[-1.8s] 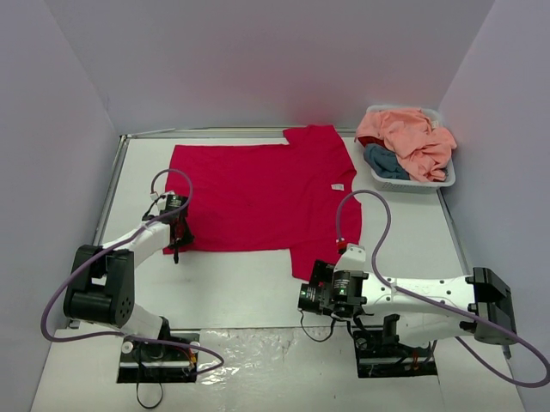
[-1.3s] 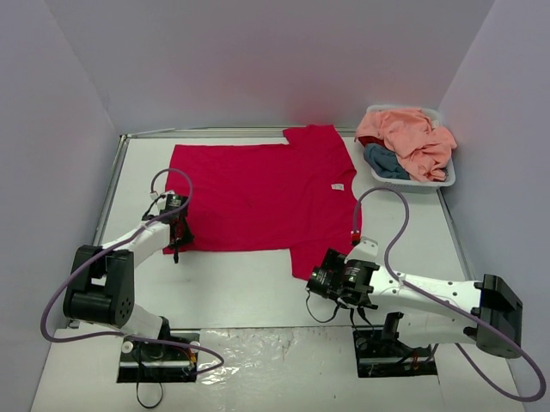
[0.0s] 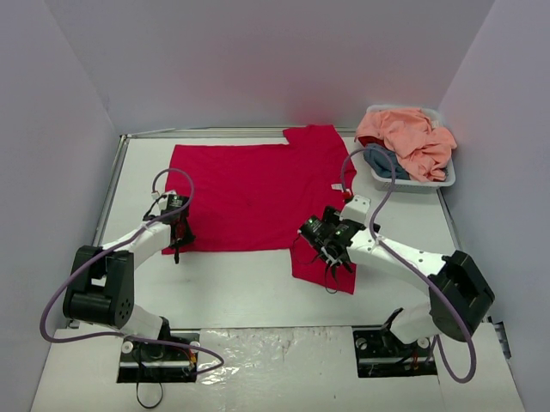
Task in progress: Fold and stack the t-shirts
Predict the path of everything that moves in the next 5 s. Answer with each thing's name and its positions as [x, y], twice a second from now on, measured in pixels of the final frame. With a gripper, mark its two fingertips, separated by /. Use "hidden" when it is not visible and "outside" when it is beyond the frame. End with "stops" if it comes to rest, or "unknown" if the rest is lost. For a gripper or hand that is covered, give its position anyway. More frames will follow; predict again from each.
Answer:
robot's right gripper: [337, 230]/[366, 242] [348, 209]/[376, 218] [357, 192]/[388, 197] [362, 196]/[391, 199] [365, 209]/[394, 212] [366, 226]/[394, 228] [365, 226]/[394, 227] [370, 212]/[398, 217] stops

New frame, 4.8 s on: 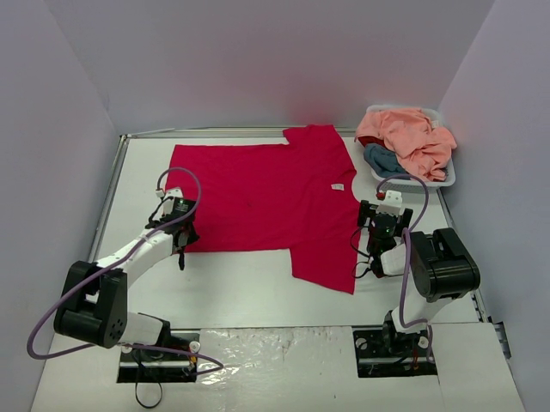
robot's left gripper: [182, 237]/[186, 236] [166, 227]/[170, 226] [157, 210]/[162, 209] [153, 213]/[158, 212] [154, 210]/[159, 209] [145, 218]/[172, 212] stops

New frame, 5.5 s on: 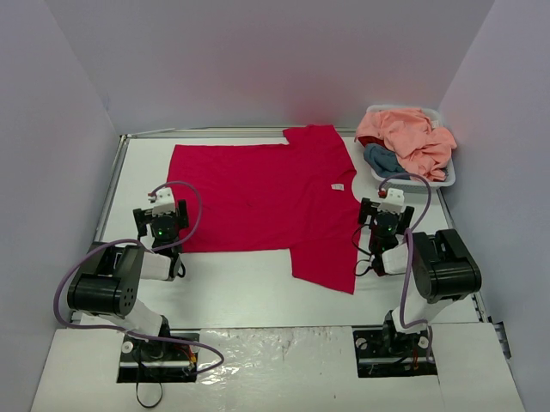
robot's left gripper: [144, 215]/[172, 209] [145, 208]/[173, 203] [144, 195]/[175, 197] [138, 216]/[167, 227] [138, 221]/[166, 233] [138, 222]/[166, 234] [138, 222]/[166, 234] [155, 216]/[169, 225] [163, 233]/[176, 247] [164, 238]/[175, 252] [167, 246]/[173, 256]
robot's right gripper: [371, 208]/[399, 213] [364, 194]/[392, 195] [354, 208]/[381, 199] [354, 223]/[377, 206] [330, 269]/[339, 242] [341, 274]/[347, 247] [343, 287]/[348, 257] [344, 291]/[350, 262] [344, 286]/[352, 257] [347, 294]/[354, 268] [347, 293]/[353, 266]

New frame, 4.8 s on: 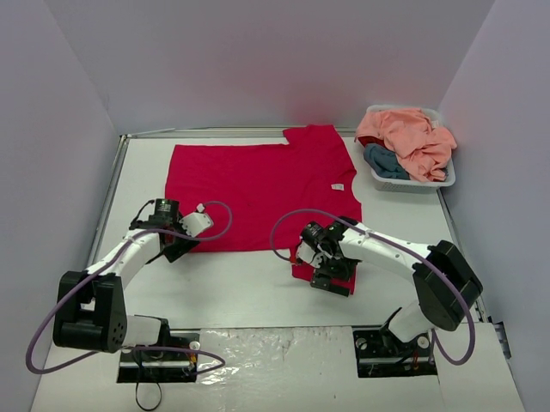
robot's left gripper: [165, 239]/[174, 252] [166, 249]/[171, 259] [163, 248]/[164, 251] [164, 248]/[164, 248] [159, 239]/[159, 239] [159, 239]/[159, 239] [159, 239]/[159, 239] [159, 240]/[159, 240] [158, 243]/[158, 243] [157, 249]/[157, 249] [156, 250]/[156, 250]
robot's right gripper: [347, 294]/[353, 267] [346, 293]/[354, 266] [346, 293]/[354, 266] [347, 292]/[354, 265] [347, 290]/[352, 269] [343, 296]/[344, 282] [340, 301]/[341, 287] [338, 298]/[339, 287] [339, 289]/[339, 287] [342, 283]/[342, 283] [352, 255]/[352, 255]

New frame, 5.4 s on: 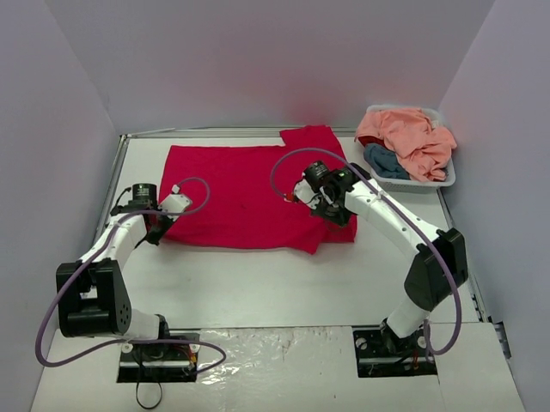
robot's left gripper: [155, 238]/[155, 238] [154, 232]/[154, 232] [154, 225]/[154, 225] [156, 219]/[156, 219] [157, 215]/[157, 215] [158, 217]/[158, 217] [153, 211]/[163, 220] [139, 204]/[161, 222] [134, 210]/[159, 227] [134, 211]/[159, 227] [143, 218]/[168, 232]
robot's right gripper: [344, 223]/[344, 223] [338, 195]/[338, 195] [339, 181]/[339, 181] [335, 175]/[335, 175] [337, 170]/[337, 170] [335, 174]/[335, 174] [334, 170]/[334, 170] [332, 172]/[332, 172] [329, 178]/[336, 167] [329, 186]/[337, 174] [314, 196]/[322, 183]

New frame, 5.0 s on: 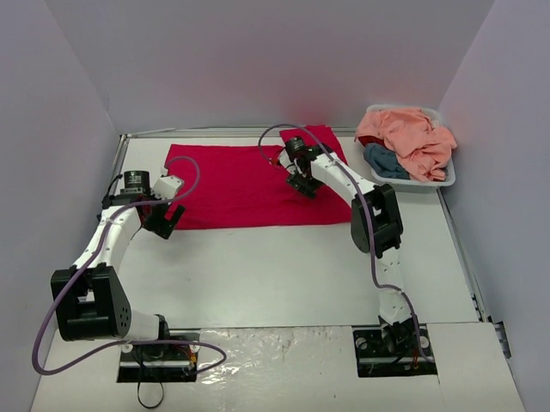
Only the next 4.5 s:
robot's left gripper: [143, 218]/[168, 232] [145, 219]/[170, 233] [145, 220]/[170, 233] [146, 220]/[170, 233] [146, 221]/[171, 235] [147, 221]/[172, 235] [147, 221]/[172, 235] [148, 224]/[172, 237] stops
robot's right gripper: [315, 194]/[323, 182] [307, 203]/[313, 193] [307, 200]/[309, 195] [305, 203]/[308, 198] [305, 201]/[306, 198] [306, 197]/[306, 197] [304, 194]/[304, 194] [301, 190]/[301, 190] [298, 187]/[298, 187] [295, 184]/[295, 184]

